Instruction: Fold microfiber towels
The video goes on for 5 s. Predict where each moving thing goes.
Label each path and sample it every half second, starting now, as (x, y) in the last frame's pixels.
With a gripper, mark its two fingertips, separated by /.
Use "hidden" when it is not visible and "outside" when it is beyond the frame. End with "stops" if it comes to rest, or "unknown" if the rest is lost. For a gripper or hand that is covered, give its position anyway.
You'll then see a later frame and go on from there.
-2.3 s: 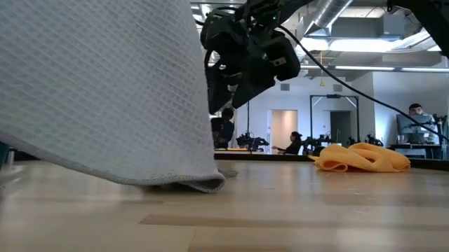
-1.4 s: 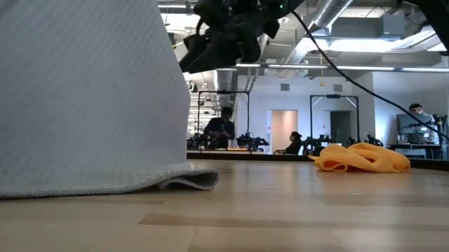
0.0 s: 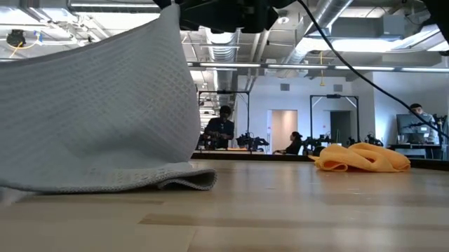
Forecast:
gray microfiber towel: (107, 115) (123, 115) (143, 113) (176, 109) (184, 102) (183, 92) (183, 88) (187, 90) (201, 104) stops
robot's left gripper: (168, 13)/(168, 13) (173, 13)/(173, 13) outside outside outside outside outside outside outside (142, 10)/(142, 10) (146, 15)/(146, 15)
robot's right gripper: (186, 13)/(165, 13) (191, 16)/(168, 17) (197, 21)/(172, 23) (216, 39)/(188, 43) (231, 50)/(202, 57) (236, 60)/(208, 69) (235, 57)/(210, 72) (227, 83)/(225, 83) (249, 79)/(249, 80) (257, 58)/(256, 58) (250, 49)/(250, 49)

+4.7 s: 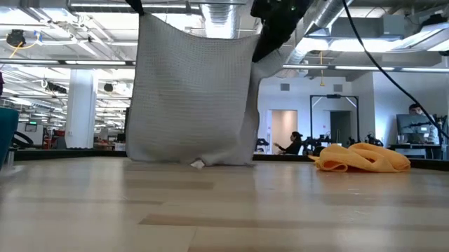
gray microfiber towel: (196, 98) (205, 103) (210, 114) (211, 129) (216, 140) (222, 148) (227, 151) (232, 156) stops
robot's left gripper: (141, 15)/(141, 15) (154, 16)/(154, 16) (132, 63)/(132, 63) (106, 92)/(106, 92) (102, 109)/(102, 109) (143, 109)/(143, 109) (154, 130)/(154, 130) (159, 130)/(161, 132) (166, 130)/(168, 133) (148, 145)/(140, 150) (145, 159)/(139, 168)
robot's right gripper: (254, 61)/(253, 62) (253, 48)/(253, 48) (271, 83)/(271, 83) (283, 114)/(283, 114) (302, 130)/(301, 131) (289, 141)/(289, 141) (288, 146)/(289, 146) (285, 147)/(286, 145) (272, 136)/(273, 132) (267, 109)/(265, 107) (266, 103)/(264, 102)

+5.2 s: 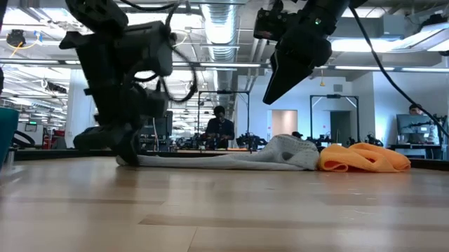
gray microfiber towel: (233, 158) (205, 155) (216, 152) (226, 150) (234, 147) (235, 147) (235, 149) (237, 155) stops
robot's left gripper: (134, 163)/(132, 165) (109, 126)/(109, 126) (193, 111)/(193, 111) (241, 112)/(241, 112) (255, 103)/(255, 103) (258, 101)/(256, 107) (257, 109)/(253, 116) (240, 113)/(236, 116) (200, 64)/(196, 63) (178, 30)/(175, 24) (173, 34)/(170, 30)
robot's right gripper: (267, 102)/(265, 102) (270, 104)/(267, 103) (272, 105)/(269, 104) (286, 112)/(283, 111) (299, 97)/(295, 99) (296, 81)/(293, 85) (298, 82)/(295, 86) (297, 82)/(294, 85) (269, 83)/(267, 86) (223, 121)/(226, 118) (220, 141)/(222, 137)

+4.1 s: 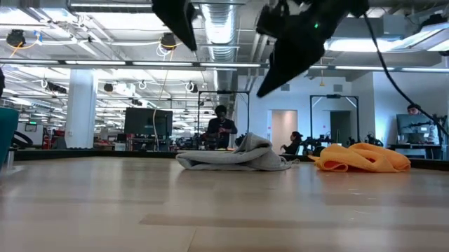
gray microfiber towel: (237, 157) (239, 157) (240, 157) (241, 157) (246, 157) (250, 157) (252, 157) (253, 157) (254, 157) (256, 157) (258, 157)
robot's left gripper: (195, 51)/(191, 49) (176, 31)/(173, 26) (174, 34)/(170, 30) stops
robot's right gripper: (259, 93)/(257, 94) (219, 130)/(221, 127) (220, 141)/(222, 138) (230, 165)/(231, 160) (249, 151)/(250, 147) (238, 153)/(240, 148) (238, 154)/(240, 149) (246, 158)/(246, 153) (265, 160)/(263, 154) (270, 143)/(269, 138) (255, 150)/(252, 147)

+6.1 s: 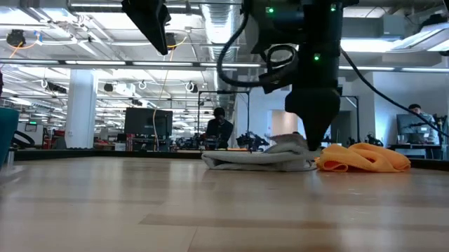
gray microfiber towel: (265, 157) (265, 157) (265, 157) (265, 157) (265, 157) (257, 157) (228, 156) (160, 148) (92, 141) (25, 133) (19, 129)
robot's left gripper: (165, 54)/(162, 51) (181, 72)/(177, 71) (207, 93)/(204, 94) (215, 137)/(210, 146) (230, 157)/(227, 171) (216, 165)/(215, 170) (188, 158)/(188, 159) (127, 123)/(127, 123) (3, 72)/(3, 72) outside outside
robot's right gripper: (312, 150)/(314, 140) (335, 145)/(340, 135) (317, 106)/(325, 101) (311, 98)/(320, 95) (309, 98)/(318, 95) (307, 98)/(317, 95) (308, 98)/(316, 94) (306, 97)/(314, 94) (298, 96)/(306, 93) (283, 88)/(290, 89) (251, 58)/(255, 71)

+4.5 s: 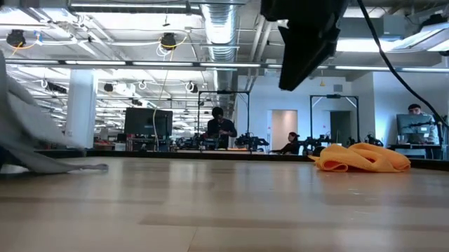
gray microfiber towel: (25, 133) (19, 129) (13, 124) stops
orange microfiber towel: (361, 159) (361, 159) (361, 159) (361, 159) (361, 159) (361, 159) (361, 159) (358, 158) (355, 157) (334, 155) (274, 148)
robot's left gripper: outside outside outside outside outside outside (45, 38)/(31, 28) (48, 38)/(34, 29) (47, 38)/(34, 29) (61, 39)/(51, 31) (109, 30)/(108, 25)
robot's right gripper: (283, 88)/(290, 89) (251, 58)/(255, 71) (243, 26)/(239, 51) (237, 29)/(235, 53) (249, 25)/(245, 47) (317, 68)/(315, 75) (348, 148)/(339, 138) (334, 161)/(327, 145) (329, 146)/(325, 131) (296, 142)/(296, 141) (222, 101)/(222, 101)

